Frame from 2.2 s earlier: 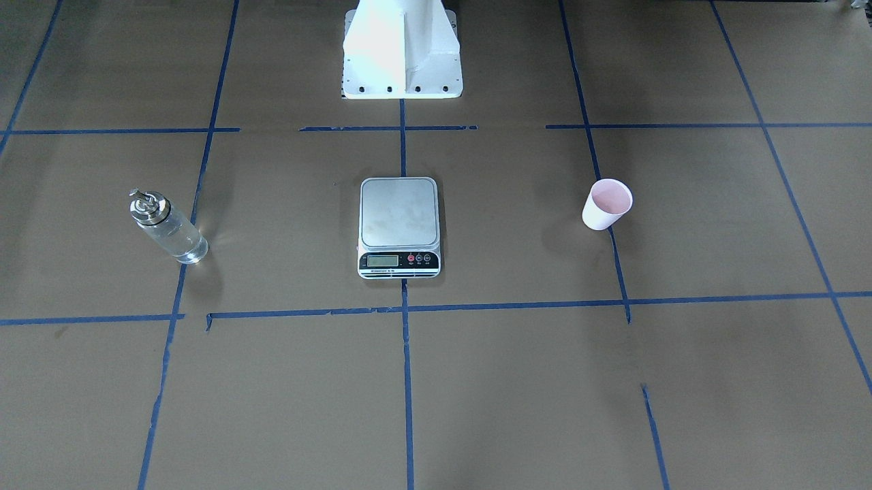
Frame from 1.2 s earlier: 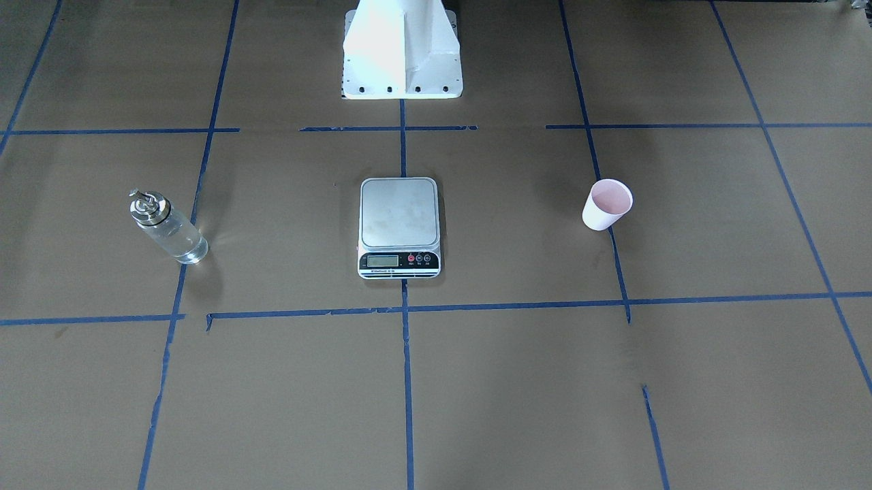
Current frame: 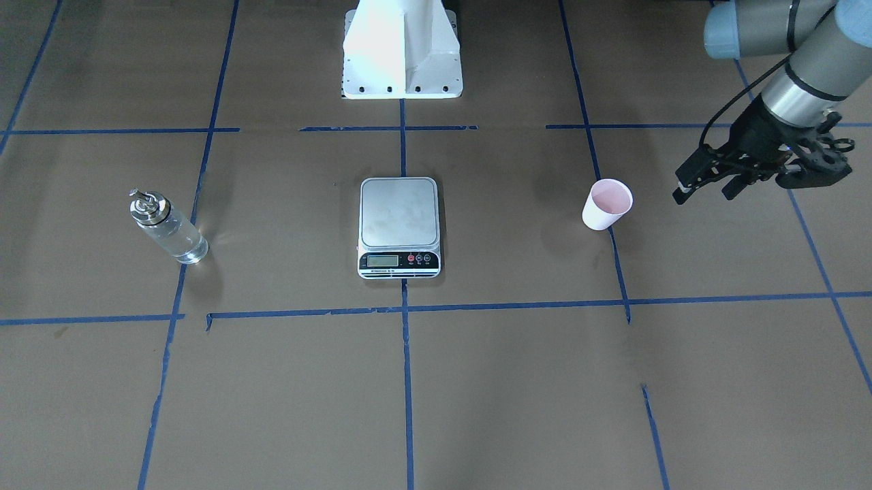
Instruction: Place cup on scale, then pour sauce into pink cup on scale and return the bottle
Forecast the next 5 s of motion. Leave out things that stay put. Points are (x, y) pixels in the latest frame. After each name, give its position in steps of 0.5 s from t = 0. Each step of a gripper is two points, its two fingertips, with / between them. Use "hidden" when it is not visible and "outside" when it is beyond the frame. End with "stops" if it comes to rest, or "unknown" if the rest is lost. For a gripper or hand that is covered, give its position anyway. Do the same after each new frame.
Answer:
pink cup: (606, 204) (606, 204) (606, 204) (606, 204) (603, 202) (601, 201) (571, 198) (508, 195) (445, 191) (407, 190) (404, 193)
robot's left gripper: (724, 198)/(678, 202) (674, 192)/(634, 200) (656, 191)/(617, 199) (647, 198)/(608, 206) (640, 199)/(605, 205) (620, 202)/(611, 203) (610, 192)/(609, 192) (530, 181)/(528, 182) (437, 180)/(436, 180) (416, 182)/(415, 183) (412, 184)/(410, 185)

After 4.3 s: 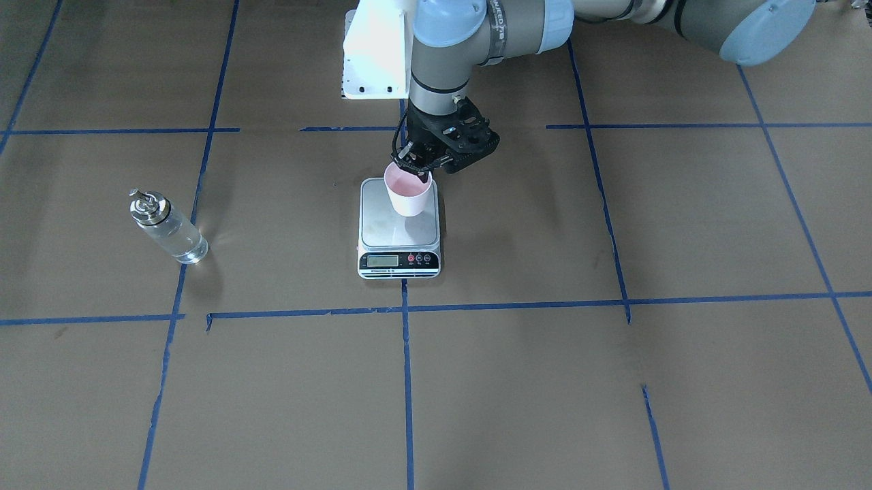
robot's left gripper: (421, 181)/(420, 181) (411, 182)/(410, 183) (414, 186)/(412, 187) (425, 171)/(393, 184) (446, 141)/(397, 153) (510, 149)/(453, 158) (645, 167)/(578, 174) (794, 180)/(718, 179) (868, 194)/(789, 186) outside/(802, 192) outside/(805, 194)
robot's right gripper: outside outside outside outside outside outside (70, 132)/(16, 131) (130, 143)/(77, 145) (177, 158)/(123, 160) (179, 194)/(125, 197) (192, 205)/(139, 208)

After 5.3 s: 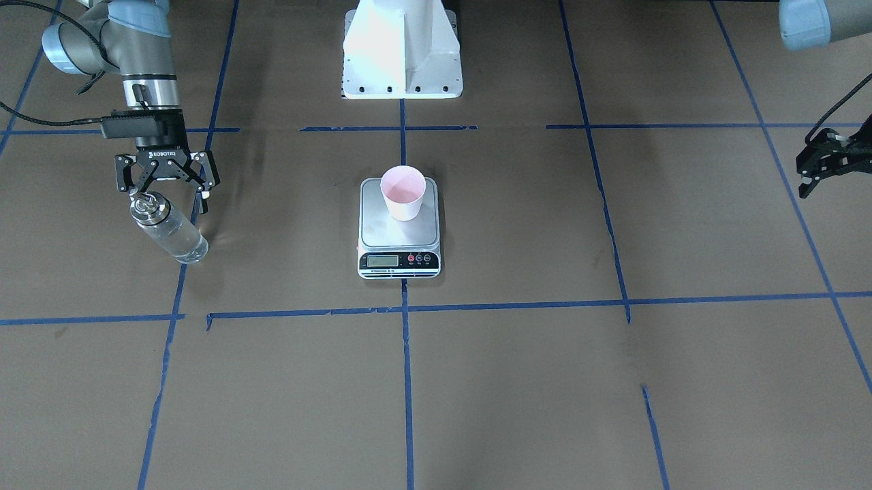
clear glass bottle with metal spout: (170, 229) (170, 229) (170, 229) (171, 230) (171, 231) (170, 228) (173, 214) (187, 197) (210, 189) (244, 188) (277, 186)
robot's left gripper: outside/(805, 195) outside/(805, 195) (871, 209)/(802, 195) (871, 210)/(801, 196) (871, 209)/(800, 196) (870, 208)/(799, 194) outside/(802, 193) outside/(857, 196) outside stops
robot's right gripper: (202, 213)/(149, 216) (206, 221)/(154, 223) (205, 230)/(153, 232) (200, 237)/(147, 238) (204, 242)/(150, 244) (196, 248)/(157, 250) (198, 228)/(154, 234) (222, 212)/(174, 219) (217, 217)/(168, 222) (232, 216)/(189, 216) (291, 208)/(259, 204)

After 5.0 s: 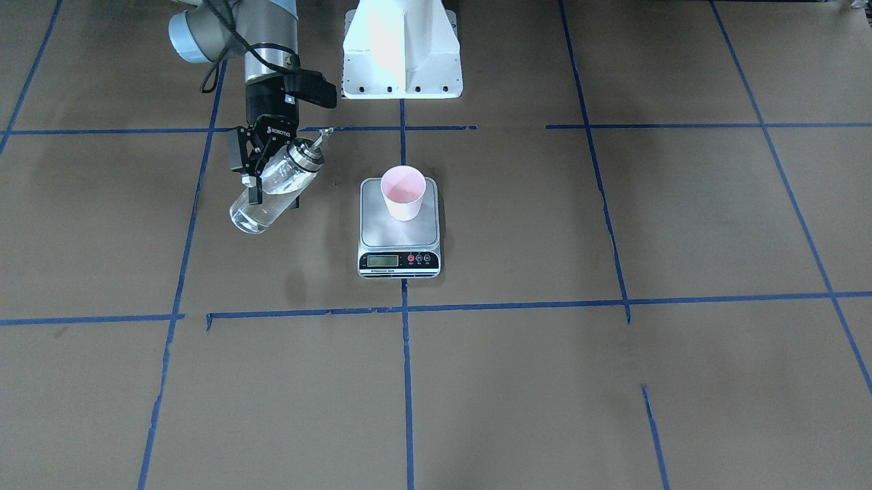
clear glass bottle with metal spout: (277, 186) (299, 186) (312, 187) (309, 189) (306, 192) (304, 192) (303, 193) (303, 193) (306, 181) (309, 170) (312, 159)
robot's right gripper: (291, 208)/(259, 204) (305, 213)/(280, 204) (310, 210)/(299, 195) (302, 216)/(299, 199) (296, 215)/(300, 198) (293, 213)/(302, 196) (294, 212)/(301, 194) (295, 217)/(294, 200) (309, 217)/(295, 202) (328, 197)/(300, 187) (331, 181)/(291, 176)

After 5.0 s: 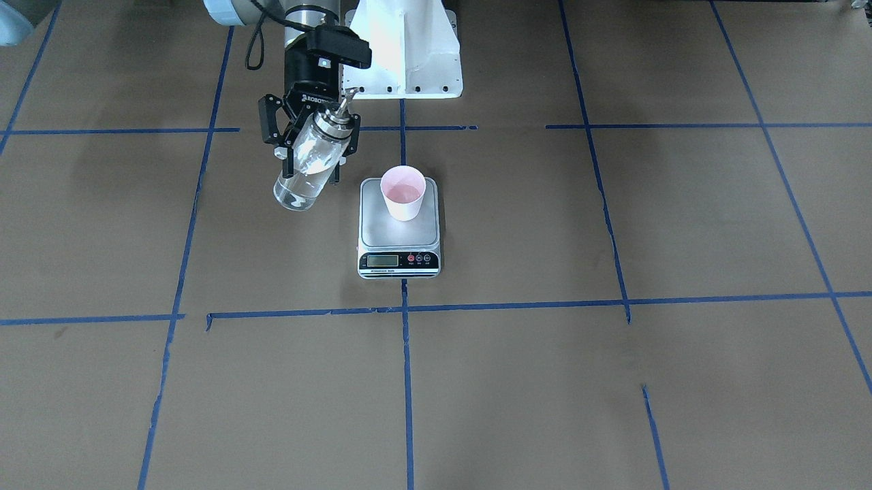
clear glass bottle with metal spout: (312, 159) (260, 181) (208, 202) (157, 223) (156, 228) (158, 232) (158, 233) (158, 235) (159, 235) (161, 235) (171, 232)
robot's right gripper: (331, 181)/(291, 176) (296, 203)/(251, 203) (228, 235)/(185, 231) (185, 249)/(146, 239) (180, 256)/(144, 249) (180, 254)/(144, 247) (177, 256)/(141, 249) (178, 256)/(142, 249) (180, 257)/(144, 249) (193, 251)/(142, 241) (204, 235)/(155, 227)

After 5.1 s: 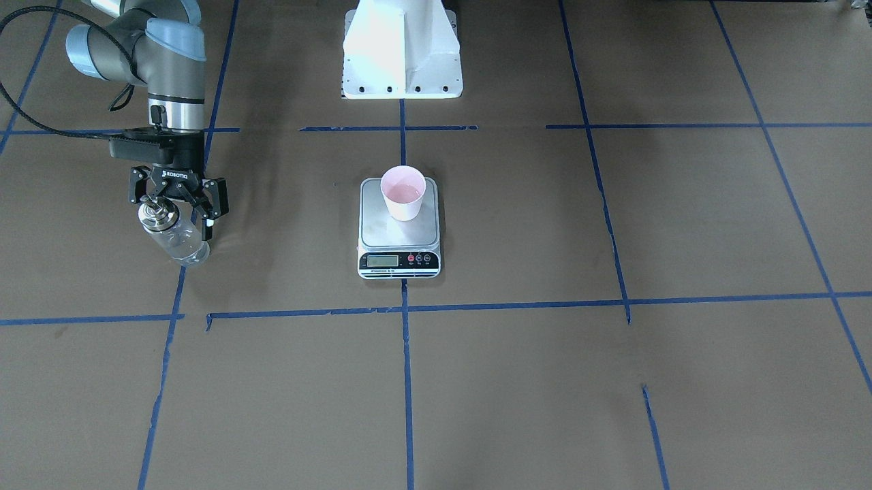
robot's right gripper: (200, 232)/(151, 224) (190, 221)/(140, 211) (198, 196)/(147, 186) (206, 165)/(154, 156) (179, 141)/(121, 138) (94, 148)/(30, 157) outside outside outside outside outside

